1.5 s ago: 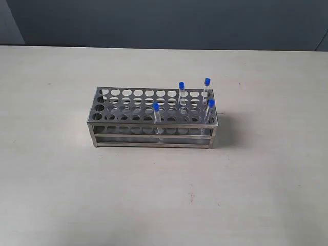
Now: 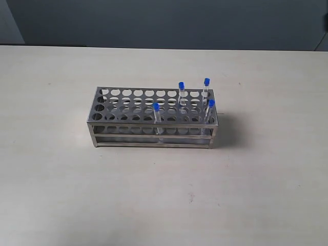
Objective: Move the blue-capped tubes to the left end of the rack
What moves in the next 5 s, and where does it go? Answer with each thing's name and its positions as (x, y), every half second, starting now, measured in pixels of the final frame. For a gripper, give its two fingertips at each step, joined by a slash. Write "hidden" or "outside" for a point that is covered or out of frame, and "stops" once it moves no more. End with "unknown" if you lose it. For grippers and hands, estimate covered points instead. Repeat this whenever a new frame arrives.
blue-capped test tube: (158, 120) (158, 120) (159, 121) (159, 121) (145, 100) (130, 79) (109, 65) (96, 79) (100, 79) (101, 84) (102, 89)
robot's right gripper: (327, 12)/(327, 12) (177, 109)/(186, 100) (144, 103)/(161, 89) (154, 117)/(162, 110) (152, 99)/(158, 95) (143, 64)/(149, 59) (99, 52)/(106, 48) (88, 68)/(94, 64) (90, 66)/(96, 63) (91, 70)/(97, 66) (94, 84)/(100, 80)

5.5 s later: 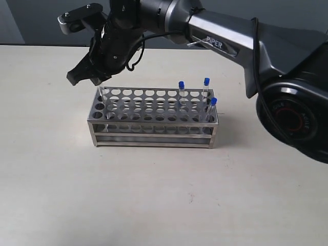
blue-capped test tube: (182, 97) (182, 97) (182, 97) (182, 97) (183, 97) (183, 97) (182, 97) (182, 91) (157, 86) (127, 82) (103, 80)
robot's right gripper: (95, 82)/(101, 78) (99, 86)/(105, 82) (100, 82)/(114, 73) (125, 65)/(139, 56) (165, 79)/(179, 73) (176, 83)/(190, 76) (173, 94)/(187, 87) (176, 85)/(182, 82) (166, 54)/(172, 51) (122, 68)/(129, 66) (100, 70)/(106, 67)

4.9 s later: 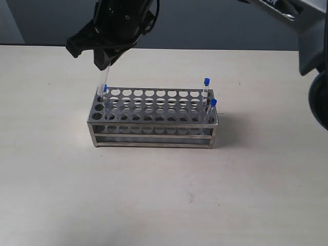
blue-capped test tube: (104, 78) (102, 85) (102, 96) (102, 98) (99, 106) (98, 104) (98, 107) (99, 113) stops
robot's right gripper: (96, 67)/(103, 64) (106, 71)/(111, 67) (94, 89)/(99, 84) (95, 90)/(100, 86) (89, 101)/(94, 97) (80, 97)/(85, 93) (82, 100)/(87, 96) (77, 112)/(91, 102) (77, 100)/(91, 90) (107, 63)/(122, 53) (176, 76)/(191, 68)

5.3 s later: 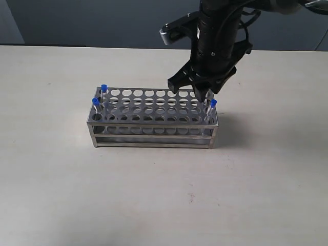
blue-capped test tube: (208, 116) (208, 116) (208, 116) (208, 116) (209, 116) (209, 114) (206, 98) (200, 81) (153, 49) (119, 58) (109, 66)
robot's right gripper: (196, 101)/(211, 92) (201, 103)/(216, 97) (199, 102)/(214, 96) (198, 101)/(213, 95) (202, 111)/(214, 106) (204, 106)/(210, 103) (208, 82)/(215, 79) (198, 71)/(204, 69) (151, 38)/(156, 35) (105, 50)/(111, 47) (106, 56)/(112, 53)

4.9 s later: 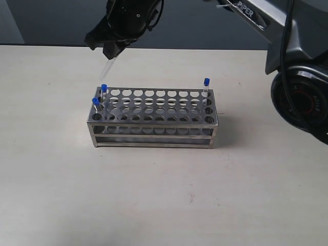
blue-capped test tube: (110, 65) (108, 71) (110, 82) (105, 85) (99, 82) (100, 91) (101, 94) (102, 96) stops
robot's right gripper: (106, 56)/(112, 53) (105, 66)/(110, 64) (104, 79)/(109, 76) (95, 77)/(100, 74) (85, 74)/(90, 71) (88, 84)/(93, 82) (84, 90)/(94, 85) (83, 78)/(95, 72) (105, 61)/(116, 54) (168, 52)/(180, 47) (190, 78)/(202, 73)

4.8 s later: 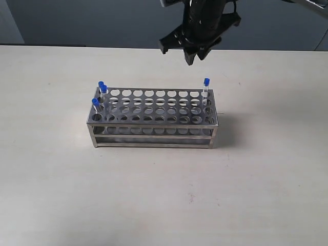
blue-capped test tube: (205, 94) (207, 95) (204, 97) (206, 85) (192, 66) (129, 103) (116, 107) (103, 111) (97, 116) stops
robot's right gripper: (186, 66)/(198, 60) (204, 84)/(215, 79) (196, 88)/(203, 86) (200, 72)/(206, 70) (182, 52)/(189, 50) (118, 87)/(124, 83) (86, 82)/(92, 78) (87, 99)/(93, 95) (88, 109)/(93, 105) (82, 112)/(99, 101) (94, 83)/(100, 78)

